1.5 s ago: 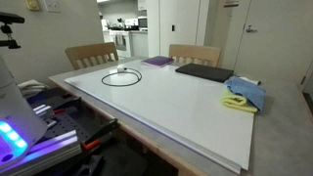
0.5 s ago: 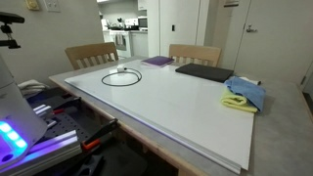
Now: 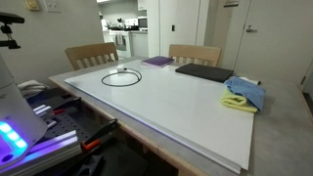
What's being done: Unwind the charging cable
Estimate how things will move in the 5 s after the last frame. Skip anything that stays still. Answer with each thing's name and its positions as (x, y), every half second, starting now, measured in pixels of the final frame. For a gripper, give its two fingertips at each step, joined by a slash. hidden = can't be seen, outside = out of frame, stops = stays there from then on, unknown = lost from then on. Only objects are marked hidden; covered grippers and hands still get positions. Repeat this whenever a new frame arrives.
gripper: outside outside (124, 3)/(105, 5) (124, 11)/(111, 11) (125, 16)/(113, 17) (121, 21)/(110, 22) (120, 34)/(112, 35) (120, 41)/(113, 41) (118, 48)/(113, 46) (119, 52)/(114, 50) (119, 54)/(115, 51)

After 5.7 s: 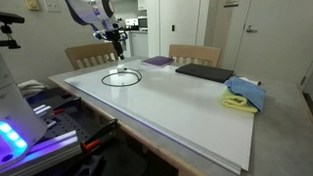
gripper: (123, 59)/(120, 56) (122, 64)/(120, 61) (120, 69)/(119, 62) (122, 66)/(119, 60) (119, 69)/(115, 64) (119, 69)/(115, 64) (122, 68)/(117, 63) (121, 69)/(117, 65) (120, 70)/(117, 67) (123, 68)/(121, 66) (134, 63)/(133, 61)

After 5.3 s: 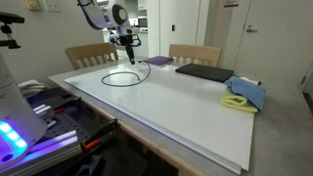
black charging cable with white adapter: (128, 75) (130, 77) (131, 78) (130, 79) (127, 82) stops
gripper: (133, 63)/(132, 61) (140, 67)/(140, 65) (140, 67)/(141, 65) (142, 69)/(145, 67) (146, 73)/(151, 71) (145, 73)/(151, 71) (147, 73)/(154, 72) (154, 75)/(163, 74) (157, 75)/(166, 74) (158, 76)/(167, 77) (158, 77)/(166, 79)

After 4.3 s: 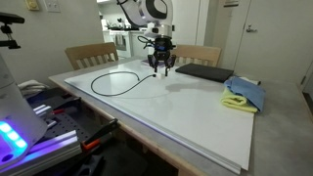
black charging cable with white adapter: (129, 83) (127, 82) (129, 82) (132, 83) (134, 86) (135, 88) stops
gripper: (157, 76)/(166, 76) (158, 77)/(166, 78) (158, 78)/(166, 80) (165, 81)/(173, 83) (172, 90)/(179, 93) (171, 89)/(181, 93) (170, 75)/(184, 76) (158, 69)/(175, 69) (145, 60)/(162, 63) (132, 53)/(148, 60) (131, 54)/(146, 61)

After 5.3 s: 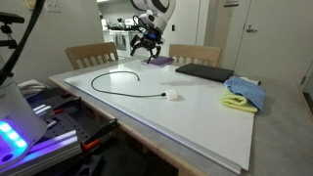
gripper: (133, 57)/(148, 64) (132, 57)/(146, 65) (129, 58)/(143, 67) (129, 68)/(145, 72) (124, 71)/(139, 72) (124, 71)/(139, 72) (125, 74)/(140, 75) (127, 76)/(143, 77) (129, 78)/(145, 79) (131, 76)/(146, 77) (132, 76)/(147, 77)

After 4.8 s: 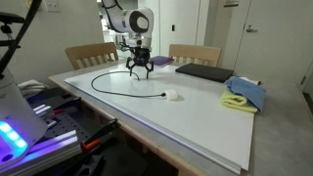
gripper: (132, 76)/(146, 78) (135, 76)/(150, 76) (138, 78)/(152, 77) (137, 78)/(152, 77) (137, 77)/(145, 77) (138, 77)/(139, 77) (138, 77)/(139, 77) (138, 77)/(138, 76) (135, 72)/(135, 72) stops

